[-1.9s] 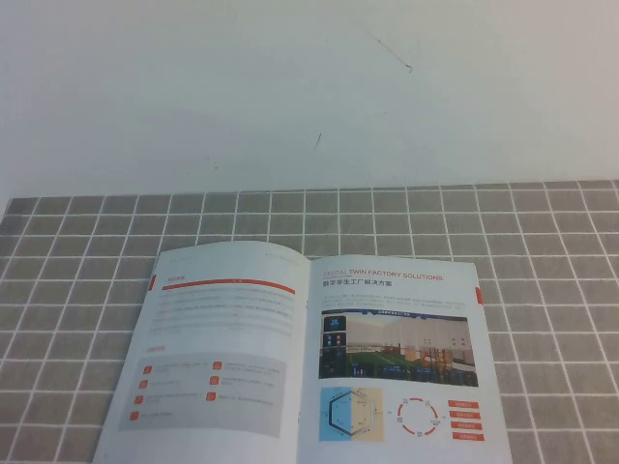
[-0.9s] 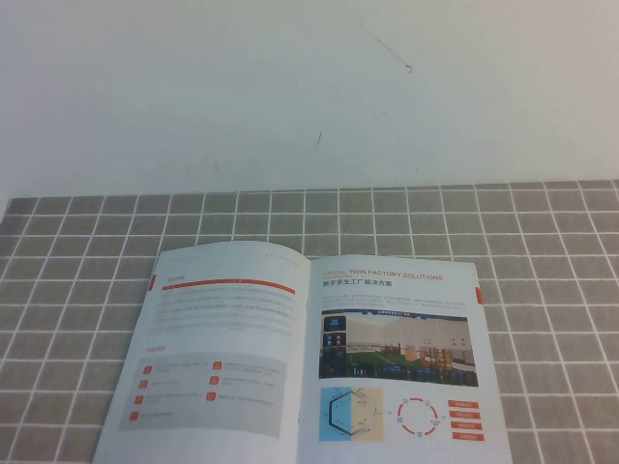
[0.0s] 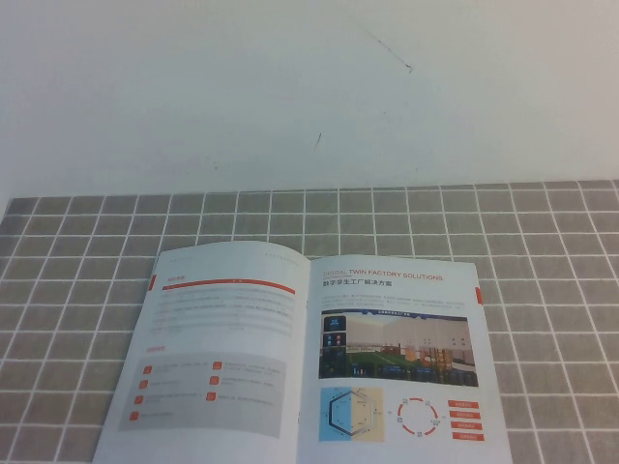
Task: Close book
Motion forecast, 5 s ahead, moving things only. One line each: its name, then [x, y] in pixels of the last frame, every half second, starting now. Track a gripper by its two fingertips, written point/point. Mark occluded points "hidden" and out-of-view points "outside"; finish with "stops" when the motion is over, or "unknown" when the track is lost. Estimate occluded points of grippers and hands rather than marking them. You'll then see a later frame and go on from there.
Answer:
left gripper: outside outside outside outside outside outside [56, 265]/[65, 262] [86, 313]/[95, 310] [96, 329]/[105, 326] [106, 340]/[115, 337] [126, 350]/[135, 346]
right gripper: outside outside outside outside outside outside outside [438, 348]/[447, 356] [424, 384]/[432, 391] [424, 391]/[432, 398] [424, 391]/[432, 398]

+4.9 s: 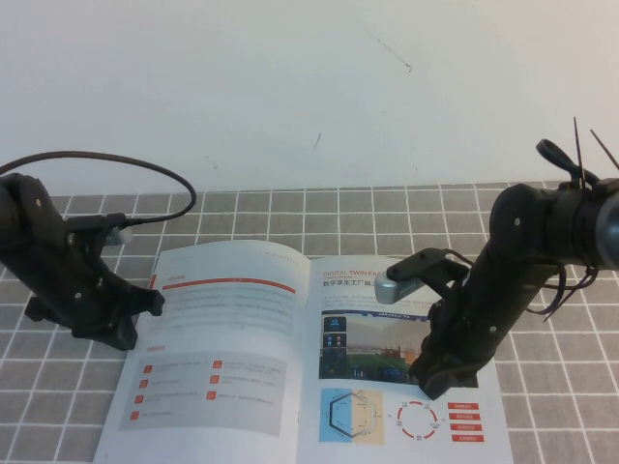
white brochure book: [306, 358] [310, 357] [315, 356] [353, 349] [393, 344] [405, 348] [411, 362] stops
left gripper: [125, 349]/[133, 345] [133, 352]/[142, 348] [142, 355]/[150, 350] [213, 342]/[221, 334] [288, 314]/[294, 304] [298, 294]/[304, 283] [269, 292]/[277, 279] outside outside [21, 401]/[10, 395] [23, 398]/[11, 392]
right gripper: [424, 391]/[432, 398] [424, 391]/[432, 398] [424, 391]/[432, 398] [424, 391]/[432, 398] [436, 375]/[445, 382] [468, 267]/[479, 275] [417, 348]/[427, 355] outside outside outside outside

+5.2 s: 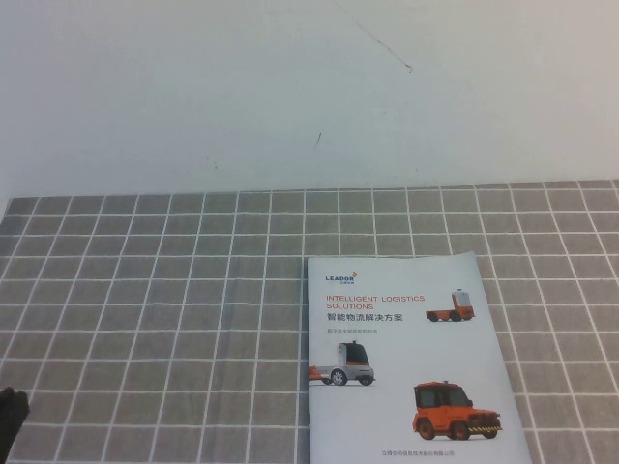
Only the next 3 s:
left gripper: [24, 395]/[12, 390] [38, 417]/[26, 411] outside outside outside outside outside

